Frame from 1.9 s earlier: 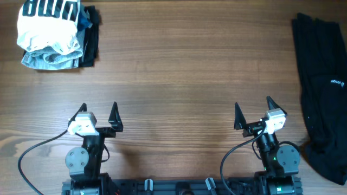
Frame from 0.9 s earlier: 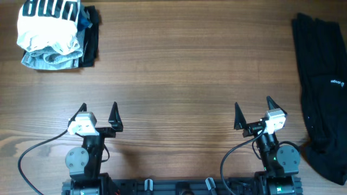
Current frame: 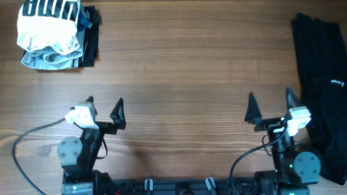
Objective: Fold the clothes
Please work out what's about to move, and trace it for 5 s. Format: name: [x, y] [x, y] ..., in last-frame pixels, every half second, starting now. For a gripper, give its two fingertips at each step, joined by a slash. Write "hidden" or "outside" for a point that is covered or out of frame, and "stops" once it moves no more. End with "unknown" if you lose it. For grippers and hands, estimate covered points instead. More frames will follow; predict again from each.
black t-shirt: [325, 96] [325, 96] [325, 96] [325, 96] [325, 96] [269, 59] [245, 53] [234, 56] [234, 55] [226, 49] [216, 48]
robot's left gripper: [94, 99]/[122, 101] [95, 69]/[121, 64] [104, 80]/[126, 72] [103, 78]/[126, 70] [104, 78]/[126, 70] [92, 78]/[114, 68] [87, 80]/[107, 69] [131, 72]/[152, 72] [139, 56]/[158, 58] [152, 56]/[152, 56] [109, 6]/[109, 6]
robot's right gripper: [246, 98]/[280, 93] [248, 28]/[282, 27] [321, 51]/outside [338, 98]/outside [346, 110]/[346, 110] [228, 28]/[228, 28] [198, 39]/[221, 40] [233, 94]/[250, 102] [223, 85]/[234, 90] [253, 80]/[253, 80] outside

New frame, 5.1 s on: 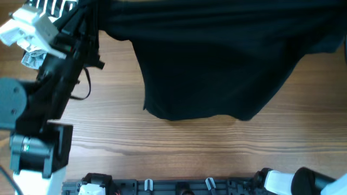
black t-shirt: [214, 48] [206, 49] [199, 55] [197, 75] [196, 75] [196, 75] [216, 74] [241, 70] [224, 65] [206, 59] [198, 57]
robot's left gripper: [101, 3]/[102, 4] outside [126, 81]/[126, 81] [123, 124]/[138, 118] [123, 58]/[147, 51] [122, 59]/[147, 53] [123, 59]/[146, 52] [146, 78]/[165, 73] [135, 31]/[135, 31] [124, 65]/[147, 59] [138, 91]/[152, 86]
robot's right gripper: [346, 13]/[346, 13] outside [262, 73]/[263, 73] [256, 93]/[268, 98] [238, 32]/[256, 34] [244, 30]/[252, 31] [283, 44]/[283, 44] [305, 17]/[323, 31] [272, 22]/[282, 27] [265, 25]/[285, 33] [265, 26]/[286, 34]

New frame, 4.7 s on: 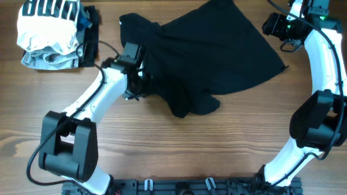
black t-shirt: [200, 57] [197, 57] [195, 56] [193, 56] [193, 56] [192, 55] [189, 54] stops
robot's left gripper: [137, 92]/[152, 88] [144, 89]/[147, 88] [87, 62]/[112, 53] [163, 102]/[186, 109] [171, 106]/[191, 115] [169, 78]/[169, 78] [164, 87]/[164, 87] [171, 89]/[190, 101] [179, 99]/[187, 104] [162, 85]/[163, 85] [156, 100]/[156, 100]
robot's right gripper: [265, 25]/[285, 33] [264, 26]/[286, 34] [262, 27]/[287, 36] [263, 25]/[287, 34] [262, 21]/[286, 29] [259, 34]/[280, 44] [257, 47]/[278, 58] [255, 48]/[276, 60] [255, 48]/[276, 60] [264, 65]/[283, 78] [253, 75]/[262, 81]

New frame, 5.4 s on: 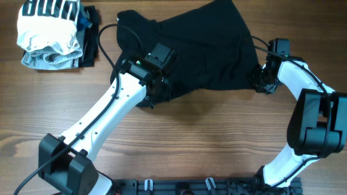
black t-shirt: [188, 54] [188, 55] [189, 56] [197, 64] [196, 64] stops
robot's left gripper: [157, 96]/[157, 96] [158, 94]/[158, 94] [158, 94]/[158, 94] [147, 99]/[147, 99] [138, 72]/[138, 71] [139, 62]/[139, 62] [120, 56]/[146, 55] [124, 15]/[146, 13] [148, 21]/[149, 21] [151, 16]/[151, 16] [150, 21]/[150, 21]
robot's right gripper: [250, 80]/[260, 86] [249, 83]/[263, 91] [257, 87]/[257, 87] [288, 80]/[288, 81] [281, 74]/[281, 74] [262, 66]/[262, 66] [254, 41]/[277, 49] [260, 23]/[287, 28] [256, 27]/[279, 31] [249, 22]/[267, 26] [259, 24]/[260, 24]

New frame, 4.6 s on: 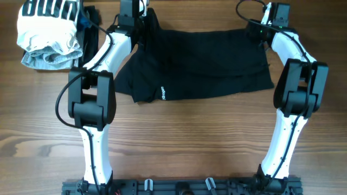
black t-shirt: [194, 63] [194, 65] [193, 73] [193, 81] [193, 81] [194, 80] [198, 79] [202, 78] [202, 77] [191, 73] [176, 67]
robot's left gripper: [151, 16]/[151, 16] [150, 21]/[150, 21] [146, 44]/[146, 44] [133, 80]/[156, 79] [114, 65]/[139, 59] [106, 64]/[130, 58] [105, 60]/[129, 54] [112, 61]/[135, 55] [148, 82]/[162, 81] [151, 70]/[151, 70] [156, 60]/[156, 60]
robot's right gripper: [251, 24]/[269, 28] [259, 26]/[260, 26] [280, 48]/[280, 48] [274, 63]/[285, 68] [265, 67]/[281, 71] [266, 68]/[267, 68] [249, 58]/[249, 58] [214, 62]/[229, 62] [233, 47]/[250, 50] [235, 53]/[235, 54] [200, 67]/[200, 67]

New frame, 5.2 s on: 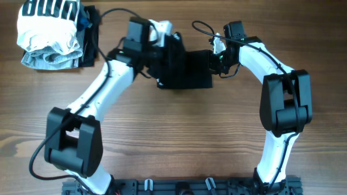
black t-shirt: [182, 66] [186, 69] [185, 69] [191, 64] [197, 62] [198, 62] [177, 59] [172, 58] [164, 55] [120, 6] [86, 12]
robot's left gripper: [180, 53]/[180, 53] [196, 45]/[218, 52] [108, 41]/[130, 30] [99, 53]/[120, 40] [121, 48]/[144, 42] [170, 59]/[190, 69] [131, 52]/[154, 61] [177, 68]/[194, 86] [170, 64]/[171, 65] [131, 18]/[132, 18] outside
robot's right gripper: [200, 67]/[200, 67] [265, 5]/[269, 10] [197, 44]/[216, 42] [206, 48]/[207, 48] [226, 45]/[245, 49] [252, 29]/[272, 34] [252, 29]/[272, 35] [251, 29]/[272, 35] [251, 29]/[272, 36] [251, 29]/[273, 36] [253, 25]/[273, 32]

